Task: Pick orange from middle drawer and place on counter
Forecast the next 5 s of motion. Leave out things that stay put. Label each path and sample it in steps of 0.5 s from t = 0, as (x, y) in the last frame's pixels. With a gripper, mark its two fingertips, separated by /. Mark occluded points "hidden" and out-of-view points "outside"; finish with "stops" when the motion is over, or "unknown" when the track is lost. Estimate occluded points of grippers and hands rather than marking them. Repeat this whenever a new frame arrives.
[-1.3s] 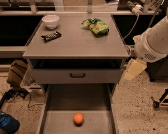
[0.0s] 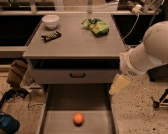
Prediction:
robot gripper: (111, 93)/(120, 55) (105, 100)/(113, 63) (99, 106)/(106, 72) (93, 113)/(99, 81) (86, 121)/(94, 90) (84, 122)/(92, 91) (80, 124)/(89, 94) (77, 125)/(87, 96) (75, 125)/(85, 98) (74, 127)/(83, 102) (72, 130)/(82, 105)

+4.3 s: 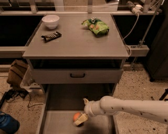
orange: (78, 118) (78, 118) (78, 118) (78, 118) (77, 119) (77, 115) (79, 105) (80, 100) (82, 96) (82, 90) (82, 80)
robot gripper: (74, 124)/(84, 99) (73, 129)/(82, 105) (71, 130)/(82, 106) (70, 129)/(80, 109) (71, 125)/(78, 112) (72, 121)/(78, 109) (73, 108)/(77, 98) (74, 104)/(79, 94) (75, 101)/(80, 90) (76, 95)/(80, 83) (75, 85)/(80, 73)

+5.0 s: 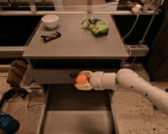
orange: (82, 80) (83, 79) (86, 67) (89, 56) (89, 54) (89, 42) (88, 36) (85, 37) (83, 37) (81, 39) (80, 39)
robot gripper: (75, 85)/(80, 73) (76, 84)/(80, 72) (78, 73)/(83, 59) (80, 62)/(86, 47) (80, 60)/(86, 46) (80, 48)/(86, 34) (80, 41)/(86, 28) (78, 42)/(83, 29) (76, 43)/(81, 30) (74, 44)/(79, 32) (73, 45)/(78, 33)

